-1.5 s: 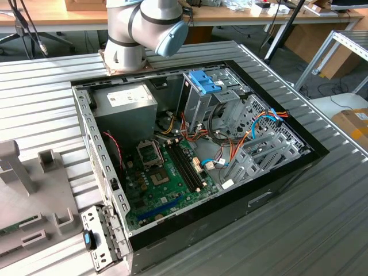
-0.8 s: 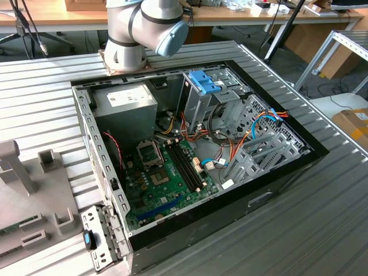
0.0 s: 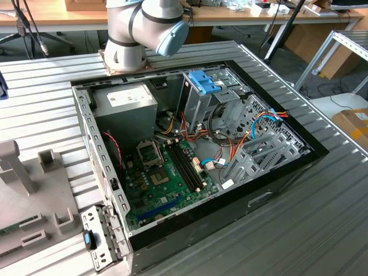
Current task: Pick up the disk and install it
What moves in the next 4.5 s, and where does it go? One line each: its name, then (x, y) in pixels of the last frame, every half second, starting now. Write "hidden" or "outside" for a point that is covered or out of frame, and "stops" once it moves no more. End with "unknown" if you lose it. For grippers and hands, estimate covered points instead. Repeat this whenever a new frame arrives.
hard disk in blue caddy: (2, 87) (4, 81) (6, 75) (10, 65) (12, 57) (15, 55) (17, 53) (19, 51) (21, 50) (24, 49)

